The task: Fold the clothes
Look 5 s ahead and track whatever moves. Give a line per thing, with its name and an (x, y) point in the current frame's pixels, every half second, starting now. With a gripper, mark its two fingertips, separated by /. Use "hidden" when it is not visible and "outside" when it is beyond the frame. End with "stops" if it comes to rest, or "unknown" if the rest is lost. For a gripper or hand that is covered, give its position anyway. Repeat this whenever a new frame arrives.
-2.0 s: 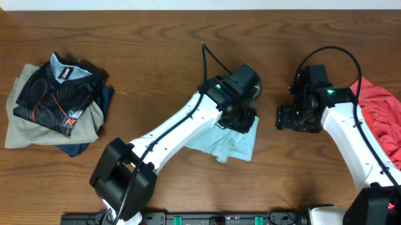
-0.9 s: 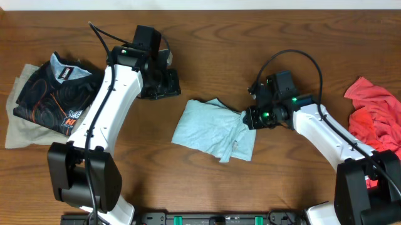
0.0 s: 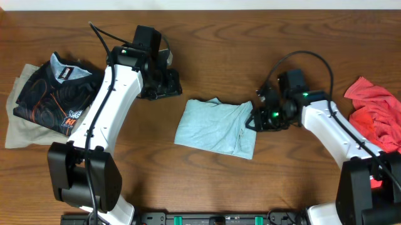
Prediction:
light blue folded shirt: (217, 128) (217, 128) (218, 128) (222, 128) (222, 128) (224, 128) (205, 112) (129, 77) (60, 71) (50, 84) (47, 85)
robot's left gripper: (168, 93)/(182, 91) (168, 93)/(182, 91) (168, 93)/(182, 91) (164, 102)/(184, 99) (177, 112)/(199, 112) (195, 118)/(205, 119) (192, 111)/(193, 111) (98, 47)/(99, 47) (15, 83)/(16, 82) (12, 102)/(21, 92) (3, 97)/(22, 73)
robot's right gripper: (245, 126)/(253, 126) (231, 139)/(241, 138) (247, 145)/(248, 145) (258, 145)/(267, 144) (264, 143)/(275, 143) (265, 144)/(275, 144) (267, 146)/(277, 146) (270, 147)/(281, 148) (271, 147)/(281, 148) (270, 147)/(281, 148) (259, 144)/(287, 145)

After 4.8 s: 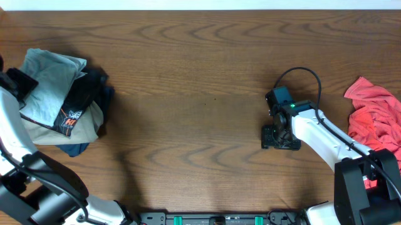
light blue folded shirt: (50, 84) (43, 86) (39, 87) stops
robot's left gripper: (9, 102)/(25, 83) (40, 75)/(64, 53) (129, 86)/(161, 82) (127, 105)/(159, 102) (127, 113)/(161, 114) stops
robot's right gripper: (265, 145)/(284, 146) (249, 136)/(276, 138) (265, 116)/(292, 122) (281, 108)/(312, 114) (298, 125)/(332, 129) (298, 144)/(332, 149) (298, 146)/(333, 151) (299, 145)/(333, 147) (298, 124)/(333, 124) (294, 126)/(329, 124) (294, 126)/(329, 124)

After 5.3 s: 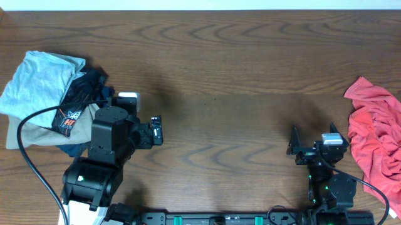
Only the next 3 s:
robot's left gripper: (127, 116)/(161, 118) (127, 116)/(160, 118) (121, 129)/(153, 129) (112, 127)/(144, 126) stops

